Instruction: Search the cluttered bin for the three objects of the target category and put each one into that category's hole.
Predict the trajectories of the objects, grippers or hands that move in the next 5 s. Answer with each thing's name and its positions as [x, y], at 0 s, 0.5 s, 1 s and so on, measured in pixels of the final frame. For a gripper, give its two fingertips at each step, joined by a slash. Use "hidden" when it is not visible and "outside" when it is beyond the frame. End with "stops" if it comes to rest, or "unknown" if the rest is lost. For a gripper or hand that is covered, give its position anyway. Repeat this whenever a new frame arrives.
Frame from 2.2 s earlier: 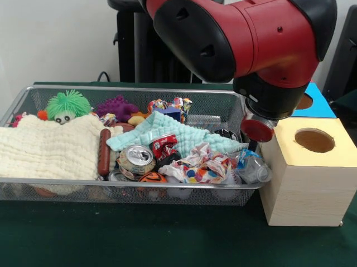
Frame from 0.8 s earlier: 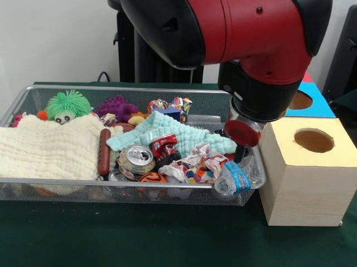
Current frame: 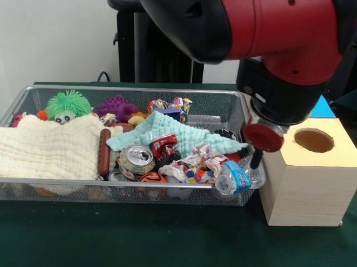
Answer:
crushed clear plastic bottle with blue label: [241, 175] [241, 175] [240, 175] [240, 175] [238, 174] [233, 172] [228, 170] [224, 166] [221, 161] [223, 156] [224, 155]
gripper: [265, 150]/[258, 167] [272, 154]/[265, 171] [269, 162]/[261, 180] [255, 178]/[246, 196] [239, 184]/[233, 202] [232, 176]/[225, 194] [224, 174]/[216, 192] [217, 172]/[209, 190] [213, 163]/[205, 180] [214, 152]/[205, 169] [213, 150]/[207, 161]

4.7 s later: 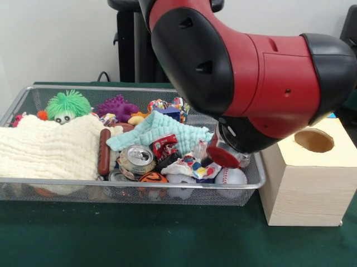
crushed clear plastic bottle with blue label: [224, 155] [224, 154] [226, 151] [231, 139] [233, 115] [236, 88] [259, 77] [307, 63] [325, 59] [332, 77] [326, 97]
crumpled polka-dot paper: [194, 162] [196, 159] [200, 155] [203, 154] [206, 154] stops
gripper: [214, 149]/[206, 166] [214, 155]/[214, 155] [222, 154]/[222, 154] [222, 147]/[222, 147] [225, 112]/[225, 112] [220, 81]/[220, 81] [248, 75]/[248, 75] [288, 65]/[288, 65] [307, 61]/[307, 61] [311, 80]/[311, 80] [307, 101]/[307, 101]

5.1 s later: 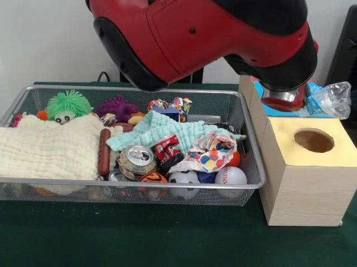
crushed clear plastic bottle with blue label: [324, 101] [318, 100] [315, 98] [310, 96] [301, 92] [298, 88] [297, 86] [295, 85] [290, 90] [280, 93] [274, 95]
gripper: [306, 102]/[306, 102] [301, 102]/[301, 102] [301, 100]/[301, 100] [297, 99]/[297, 99] [286, 97]/[286, 97] [286, 92]/[286, 92] [288, 90]/[288, 90] [283, 86]/[283, 86] [289, 80]/[289, 80] [280, 82]/[280, 82] [263, 87]/[263, 87]

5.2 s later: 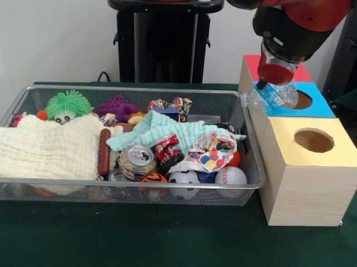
gripper: [261, 87]/[261, 87] [258, 82]/[258, 82] [265, 71]/[265, 71] [278, 63]/[278, 63] [291, 61]/[291, 61] [290, 64]/[290, 64] [282, 68]/[282, 68] [277, 76]/[277, 76] [265, 87]/[265, 87] [256, 90]/[256, 90] [255, 86]/[251, 99]

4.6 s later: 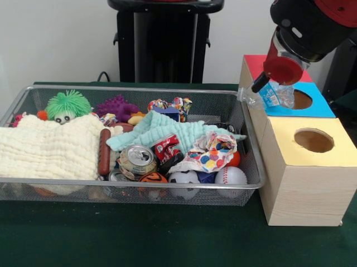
crushed clear plastic bottle with blue label: [268, 93] [268, 93] [268, 93] [268, 93] [268, 93] [268, 94] [271, 95] [274, 94] [276, 93] [277, 92] [277, 90]
gripper: [256, 90]/[256, 90] [254, 84]/[248, 100] [256, 77]/[249, 93] [270, 70]/[263, 88] [266, 71]/[259, 89] [265, 84]/[258, 101] [273, 90]/[266, 107] [275, 91]/[270, 105] [278, 93]/[277, 97] stops

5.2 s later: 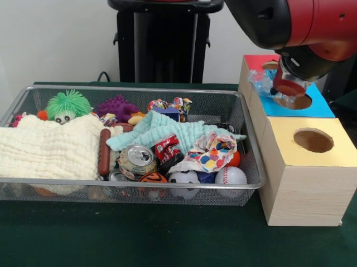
crushed clear plastic bottle with blue label: [276, 87] [278, 87] [281, 88] [286, 91] [287, 92] [288, 92] [288, 94] [289, 94] [288, 101] hidden hidden
gripper: [276, 87]/[274, 92] [278, 86]/[277, 91] [283, 90]/[282, 94] [287, 92]/[286, 96] [292, 99]/[291, 105] [293, 94]/[289, 110] [290, 95]/[286, 111] [291, 94]/[286, 110] [297, 92]/[291, 109] [303, 90]/[297, 107] [296, 89]/[290, 105]

